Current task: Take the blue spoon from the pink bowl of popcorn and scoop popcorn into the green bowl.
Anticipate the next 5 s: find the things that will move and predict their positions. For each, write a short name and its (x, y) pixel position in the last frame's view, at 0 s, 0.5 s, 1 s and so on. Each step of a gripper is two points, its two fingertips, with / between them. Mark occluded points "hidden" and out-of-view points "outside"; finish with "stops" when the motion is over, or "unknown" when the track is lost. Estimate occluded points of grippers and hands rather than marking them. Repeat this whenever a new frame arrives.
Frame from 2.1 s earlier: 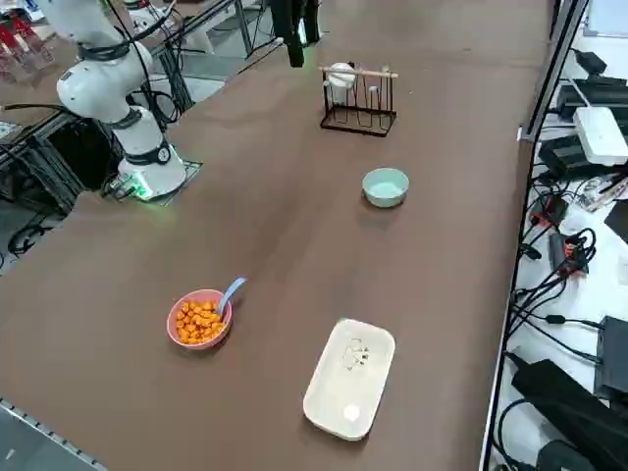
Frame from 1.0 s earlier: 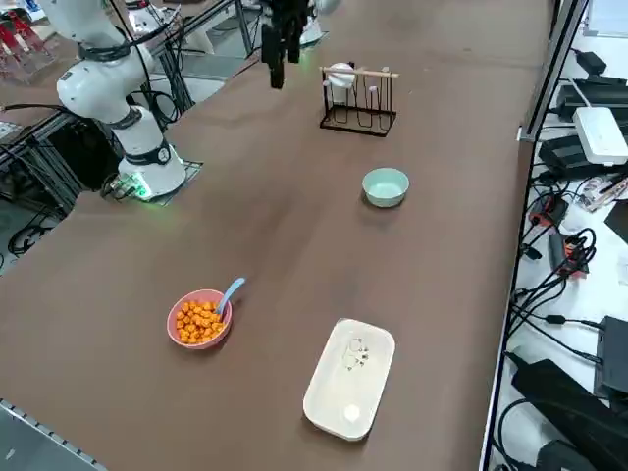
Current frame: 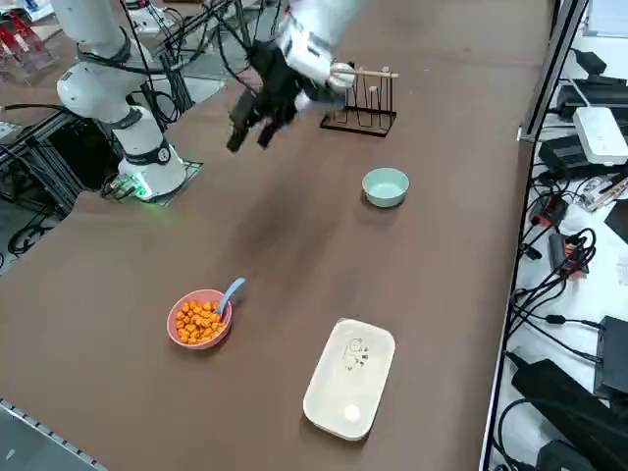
light blue plastic spoon: (228, 296) (228, 296) (228, 296) (228, 296) (228, 296) (224, 298) (220, 299) (218, 300) (217, 300) (214, 299) (211, 297)
gripper: (232, 152)/(262, 149) (249, 225)/(275, 228) (238, 264)/(263, 269) (229, 279)/(252, 284) (227, 285)/(243, 289) (230, 289)/(238, 291) (228, 288)/(232, 290) (223, 285)/(226, 286) (224, 286)/(227, 287) (224, 285)/(226, 286) (222, 275)/(225, 277)

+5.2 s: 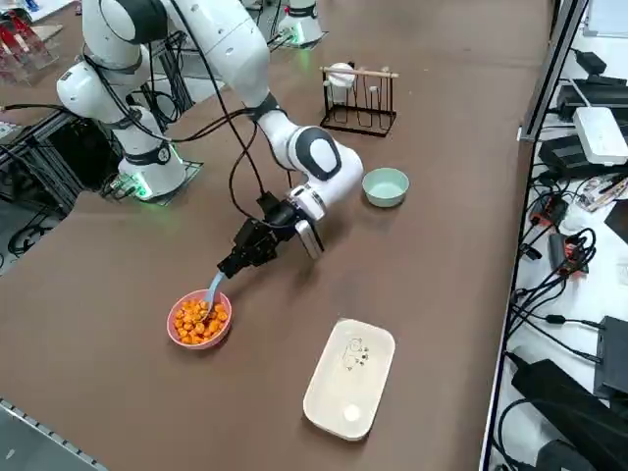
light blue plastic spoon: (210, 296) (231, 277) (252, 258) (280, 230) (310, 198) (341, 167) (355, 161) (368, 154) (381, 147) (383, 151) (386, 153)
small portion of orange popcorn: (201, 311) (223, 291) (244, 272) (273, 243) (305, 212) (337, 181) (352, 175) (366, 169) (381, 161) (382, 164) (383, 172)
gripper: (223, 270)/(225, 273) (228, 256)/(230, 259) (263, 232)/(264, 235) (300, 194)/(301, 198) (327, 158)/(327, 161) (350, 136)/(350, 139) (363, 133)/(363, 136) (374, 127)/(375, 130) (382, 119)/(383, 121) (383, 123)/(383, 125) (385, 133)/(386, 134)

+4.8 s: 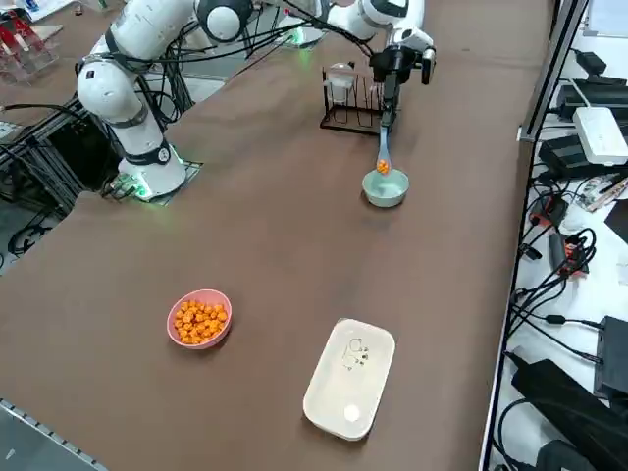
light blue plastic spoon: (384, 153) (388, 152) (392, 151) (374, 153) (350, 155) (314, 179) (275, 210) (242, 240) (231, 268) (219, 296) (220, 294)
small portion of orange popcorn: (383, 166) (384, 177) (384, 188) stops
gripper: (385, 128)/(385, 129) (387, 133)/(388, 134) (392, 127)/(393, 127) (392, 124)/(393, 124) (360, 127)/(361, 128) (331, 142)/(332, 143) (287, 168)/(289, 170) (251, 217)/(252, 218) (231, 258)/(233, 260) (221, 271)/(226, 273) (222, 258)/(239, 266)

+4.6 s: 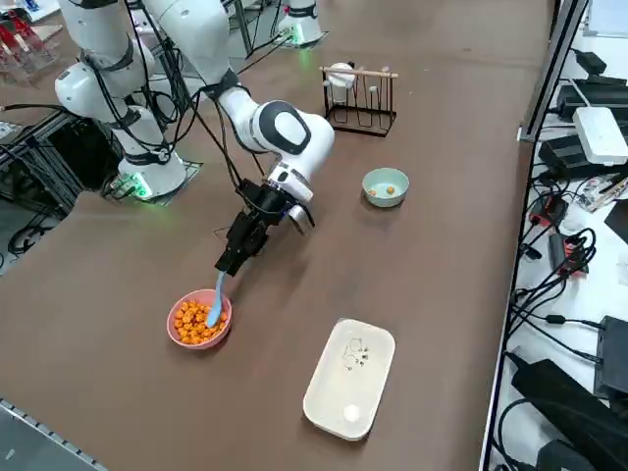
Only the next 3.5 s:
light blue plastic spoon: (216, 303) (222, 290) (229, 291) (237, 291) (244, 291) stops
gripper: (220, 270)/(228, 274) (222, 252)/(241, 261) (236, 227)/(259, 233) (275, 185)/(303, 182) (306, 138)/(330, 122) (325, 82)/(346, 63) (320, 61)/(341, 43) (307, 50)/(327, 33)

